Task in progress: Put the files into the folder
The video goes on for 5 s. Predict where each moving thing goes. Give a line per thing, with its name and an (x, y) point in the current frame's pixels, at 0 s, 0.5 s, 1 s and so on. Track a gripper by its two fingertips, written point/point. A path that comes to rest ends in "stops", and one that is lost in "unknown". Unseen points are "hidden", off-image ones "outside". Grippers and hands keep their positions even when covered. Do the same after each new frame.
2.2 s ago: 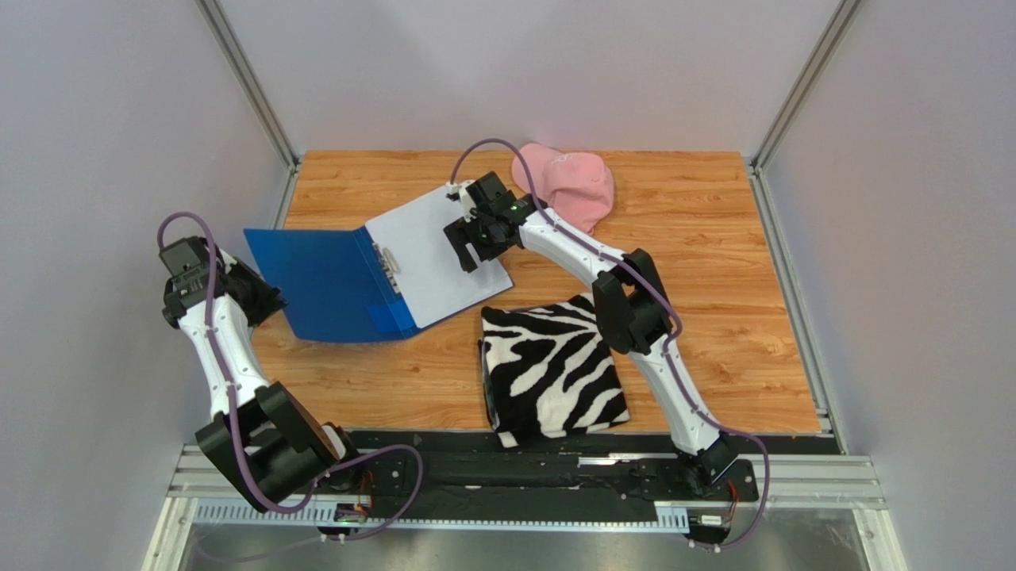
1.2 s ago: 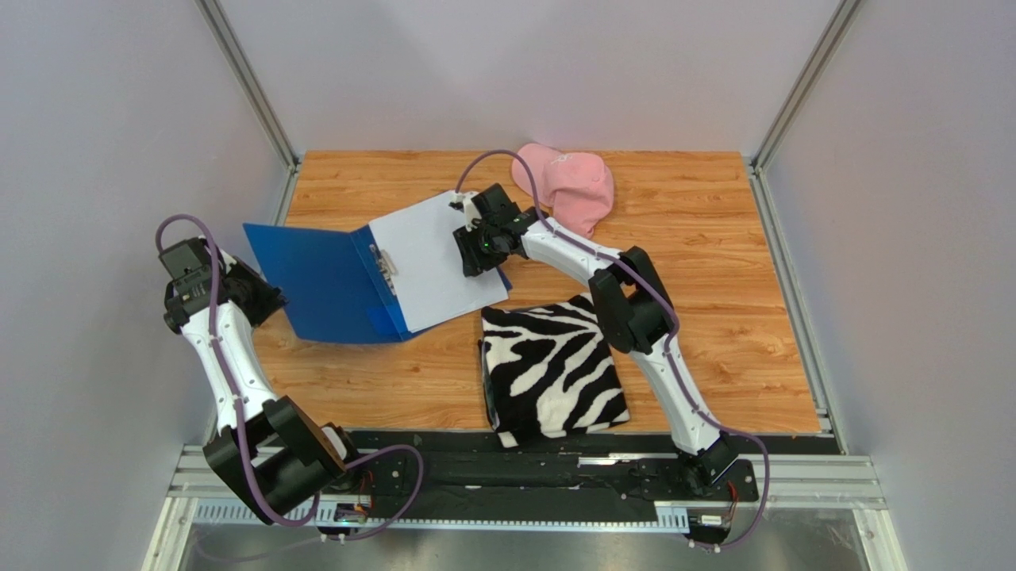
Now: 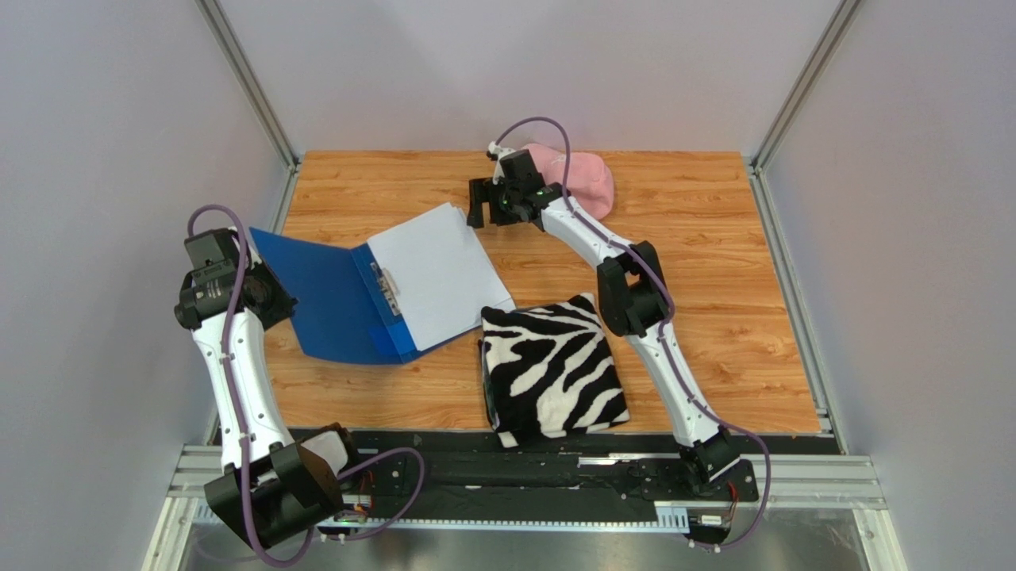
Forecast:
robot's right gripper: (470, 222)/(500, 218) (458, 224)/(484, 227) (446, 230)/(469, 233) (453, 228)/(479, 231) (453, 240)/(478, 243) (451, 236)/(477, 240) (474, 239)/(501, 242) (484, 268)/(512, 269) (474, 275)/(501, 276) (476, 275)/(506, 268) (470, 294)/(500, 282)

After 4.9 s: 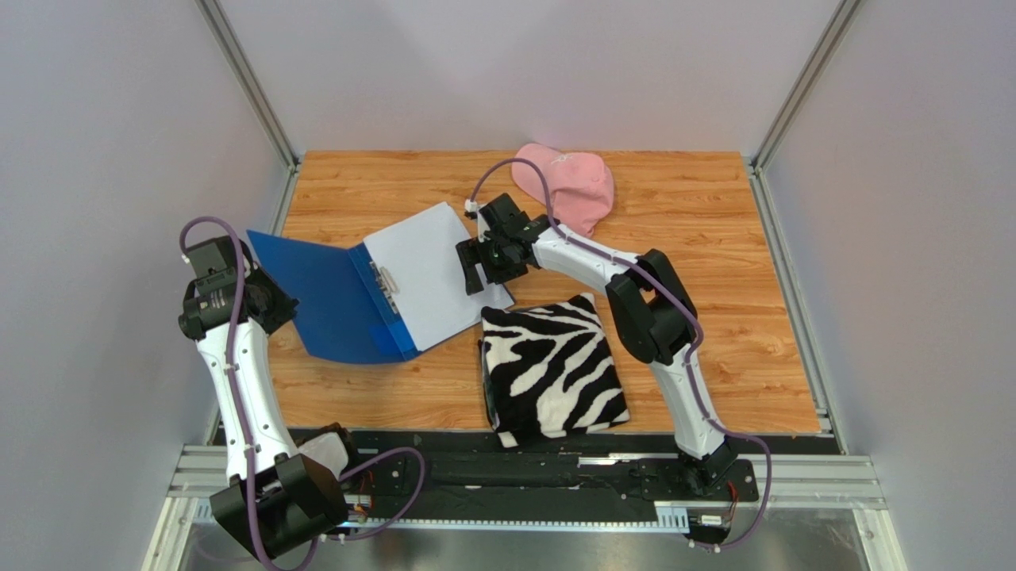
robot's left gripper: (291, 313)/(291, 313) (291, 312)/(291, 312) (291, 302)/(291, 302) (297, 284)/(308, 275) (241, 284)/(282, 253) (358, 244)/(365, 237) (358, 237)/(360, 236) (357, 252)/(357, 252) (360, 258)/(363, 255) (359, 263)/(364, 260) (366, 265)/(370, 262)
robot's right gripper: (470, 291)/(499, 281) (469, 276)/(501, 262) (465, 245)/(493, 243) (462, 250)/(489, 252) (455, 242)/(483, 241) (435, 267)/(447, 268) (453, 277)/(453, 277) stops

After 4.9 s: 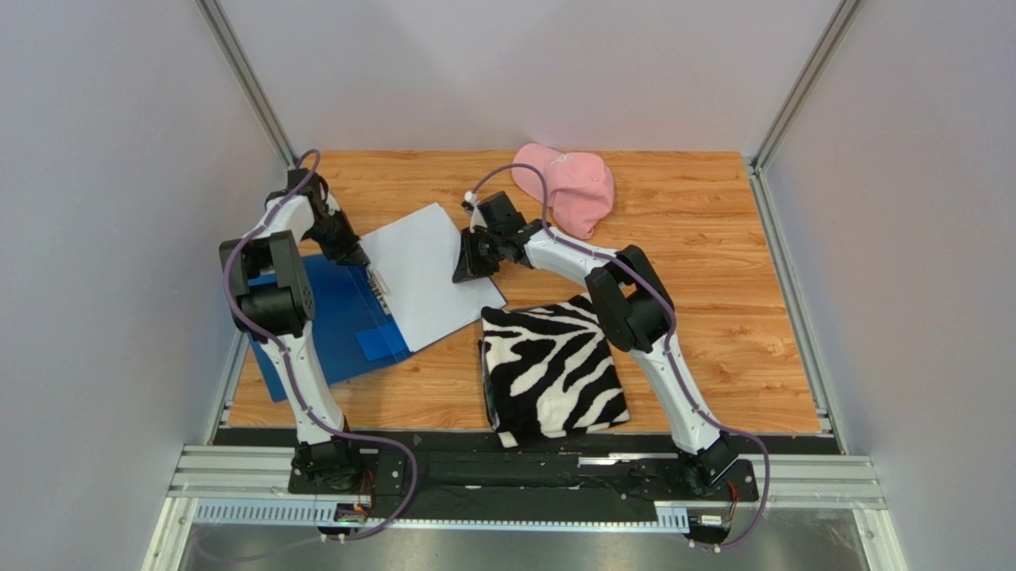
blue clip folder: (371, 303) (373, 305) (378, 309) (386, 313) stops
robot's left gripper: (365, 263)/(369, 261) (367, 266)/(370, 264) (370, 269)/(373, 267) (380, 276)/(383, 274) (393, 289)/(399, 286) (402, 307)/(411, 302) (376, 274)/(389, 269) (273, 307)/(311, 274) (251, 379)/(282, 335) (263, 388)/(292, 345) (262, 386)/(289, 342)
robot's right gripper: (456, 280)/(456, 280) (456, 280)/(456, 280) (457, 280)/(457, 280) (458, 279)/(458, 279) (458, 278)/(458, 278) (458, 278)/(458, 278) (457, 279)/(459, 279) (442, 278)/(457, 276) (411, 273)/(434, 273) (382, 295)/(400, 301) (381, 293)/(389, 296)

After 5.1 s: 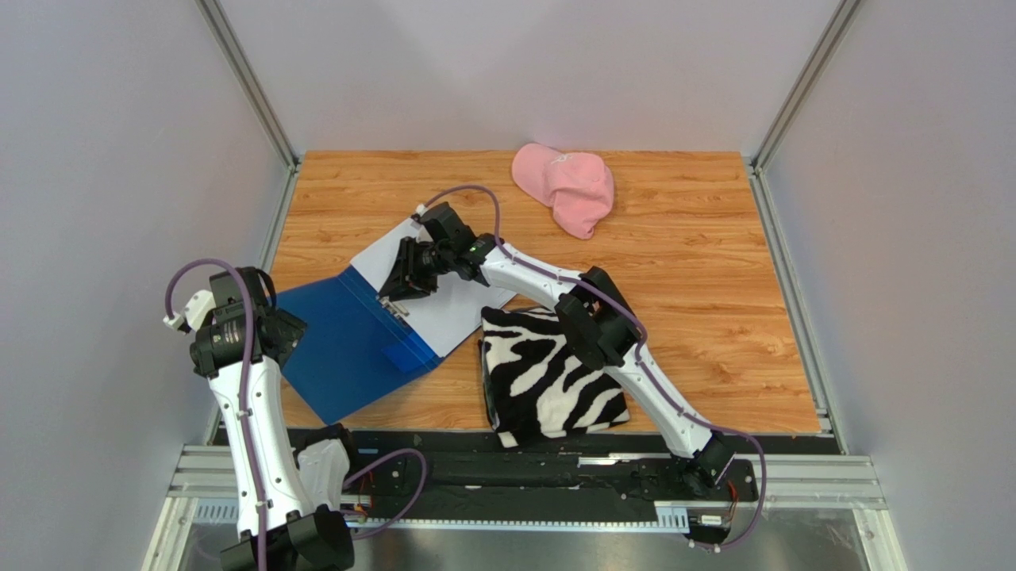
blue clip folder: (391, 316) (391, 316) (388, 315) (384, 319) (382, 316) (381, 308) (386, 301) (389, 301) (389, 301) (398, 287) (395, 280)
white paper sheets: (435, 281) (435, 281) (432, 280) (416, 274) (410, 266) (412, 258) (413, 253) (410, 251) (409, 249) (418, 241) (423, 236)
robot's left gripper: (261, 386)/(288, 342) (261, 386)/(289, 342) (260, 384)/(288, 340) (263, 366)/(293, 328) (333, 271)/(343, 263) (386, 251)/(386, 251) (401, 255)/(401, 255) (397, 258)/(397, 258) (394, 257)/(394, 257) (348, 235)/(384, 224) (283, 365)/(313, 323)
robot's right gripper: (381, 294)/(390, 297) (385, 302)/(394, 306) (382, 304)/(388, 307) (393, 314)/(393, 314) (398, 306)/(398, 306) (401, 296)/(401, 296) (408, 289)/(408, 289) (415, 286)/(415, 286) (416, 283)/(416, 283) (412, 275)/(412, 275) (412, 269)/(412, 269)

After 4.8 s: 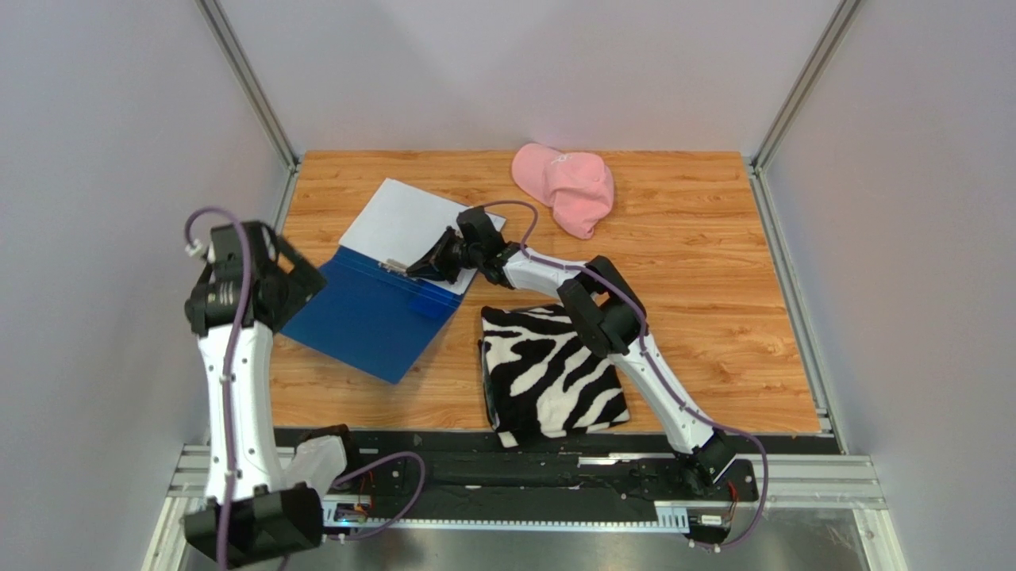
blue clip folder: (395, 281) (395, 278) (396, 278) (388, 282) (384, 291) (385, 295) (391, 302) stops
white paper sheets: (422, 236) (424, 235) (426, 237) (423, 249) (422, 260) (426, 267) (437, 279) stops
robot's left gripper: (281, 322)/(318, 286) (320, 378)/(338, 335) (340, 350)/(348, 319) (325, 312)/(325, 312) (313, 318)/(313, 318) (313, 320)/(313, 320) (314, 320)/(314, 320) (315, 319)/(315, 319) (317, 324)/(317, 324) (316, 325)/(316, 325) (331, 322)/(331, 322)
robot's right gripper: (412, 270)/(412, 270) (412, 268)/(412, 268) (415, 264)/(415, 264) (411, 269)/(411, 269) (402, 289)/(402, 289) (404, 300)/(404, 300) (412, 314)/(412, 314) (414, 318)/(414, 318) stops

